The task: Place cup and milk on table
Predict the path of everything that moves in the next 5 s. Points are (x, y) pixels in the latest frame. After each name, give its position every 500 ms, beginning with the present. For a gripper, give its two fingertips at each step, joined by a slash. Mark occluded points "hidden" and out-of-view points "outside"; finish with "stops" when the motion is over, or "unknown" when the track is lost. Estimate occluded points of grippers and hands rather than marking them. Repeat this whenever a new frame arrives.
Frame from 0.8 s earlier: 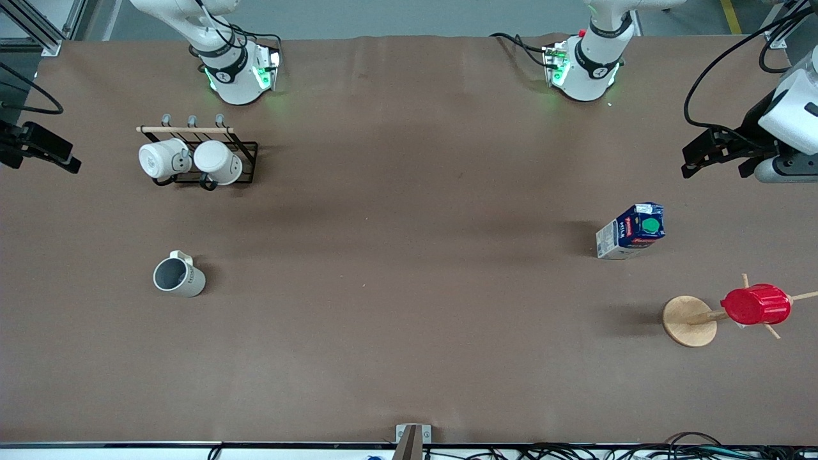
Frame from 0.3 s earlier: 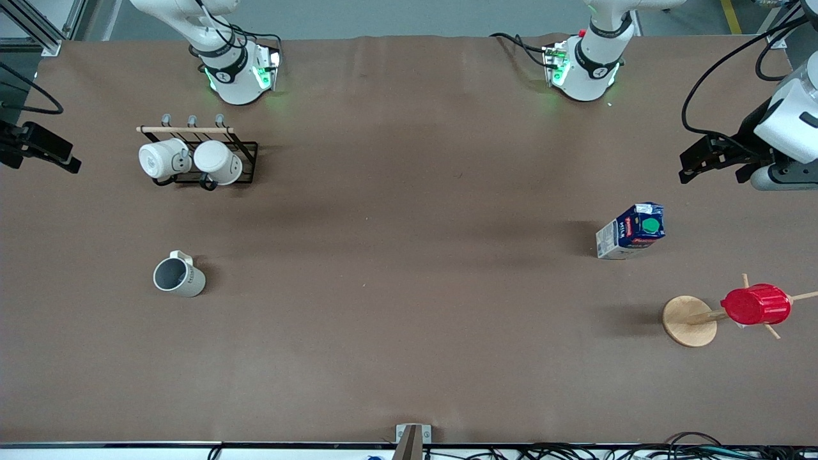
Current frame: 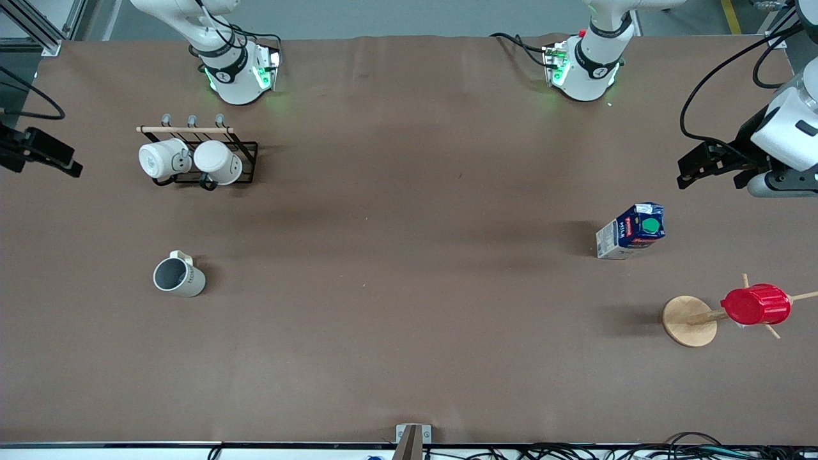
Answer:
grey mug: (179, 275) (179, 275) (179, 275) (179, 275) (179, 275) (199, 271) (287, 253) (363, 239) (383, 240) (404, 241) (408, 241)
blue and white milk carton: (630, 231) (630, 231) (630, 231) (630, 231) (630, 231) (630, 231) (629, 232) (619, 240) (595, 258) (570, 276) (528, 268)
robot's left gripper: (681, 185)/(733, 184) (667, 220)/(715, 219) (642, 246)/(683, 244) (638, 237)/(677, 235) (633, 229)/(671, 228) (631, 226)/(667, 225) (633, 227)/(651, 227) (638, 233)/(655, 232) (638, 250)/(657, 251) (583, 269)/(601, 270) (521, 263)/(539, 264)
robot's right gripper: (25, 168)/(79, 172) (82, 241)/(127, 239) (114, 277)/(153, 270) (142, 284)/(175, 276) (160, 282)/(165, 281) (170, 277)/(171, 277) (280, 261)/(282, 261) (360, 241)/(362, 241) (383, 241)/(385, 241) (393, 242)/(394, 242) (385, 242)/(402, 244)

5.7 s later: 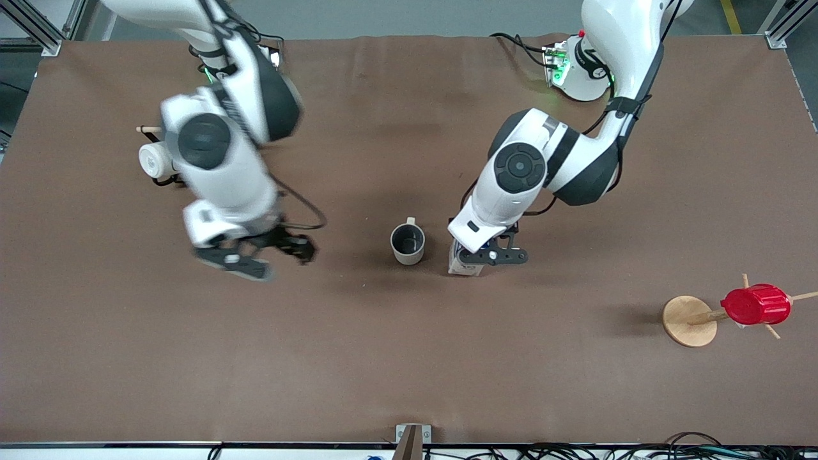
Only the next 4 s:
blue and white milk carton: (468, 248) (461, 242) (454, 235) (449, 230) stops
robot's left gripper: (466, 237)/(483, 237) (451, 227)/(468, 227) (446, 223)/(463, 224) (436, 221)/(469, 221) (448, 217)/(489, 216) (547, 216)/(592, 213) (631, 201)/(679, 198) (660, 198)/(710, 196) (664, 205)/(714, 203)
robot's right gripper: (260, 246)/(301, 260) (100, 226)/(148, 240) (25, 180)/(81, 188) (39, 179)/(94, 184) (47, 178)/(102, 183) (47, 178)/(102, 183) (48, 178)/(102, 182) (55, 178)/(108, 182) (55, 178)/(108, 182)

